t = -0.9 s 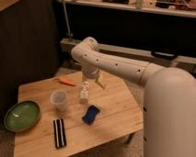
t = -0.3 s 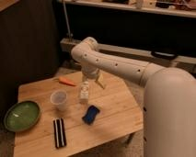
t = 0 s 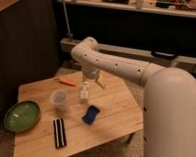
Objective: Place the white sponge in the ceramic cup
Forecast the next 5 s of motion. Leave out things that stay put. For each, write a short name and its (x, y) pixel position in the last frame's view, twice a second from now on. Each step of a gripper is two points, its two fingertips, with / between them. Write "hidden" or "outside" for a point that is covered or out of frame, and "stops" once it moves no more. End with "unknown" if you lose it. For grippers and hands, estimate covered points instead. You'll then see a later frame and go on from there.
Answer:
robot's right gripper: (102, 90)/(83, 84) (102, 90)/(83, 84) (102, 90)/(83, 84) (102, 90)/(83, 84) (102, 90)/(83, 84) (103, 105)/(83, 97) (105, 112)/(86, 103) (101, 109)/(82, 103) (105, 117)/(86, 109) (108, 118)/(89, 108) (102, 114)/(84, 106)

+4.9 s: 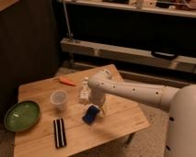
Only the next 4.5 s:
blue and white sponge: (91, 115) (91, 115) (90, 115) (90, 114) (89, 109) (77, 101) (66, 93) (58, 88) (58, 89) (58, 89)
robot's right gripper: (102, 114)/(84, 106) (102, 115)/(85, 107) (100, 115)/(87, 109) (93, 113)/(88, 110) (93, 104)/(88, 102) (84, 86)/(78, 84) (65, 80)/(59, 80) (54, 85)/(47, 85) (61, 85)/(45, 87) (66, 85)/(43, 86)

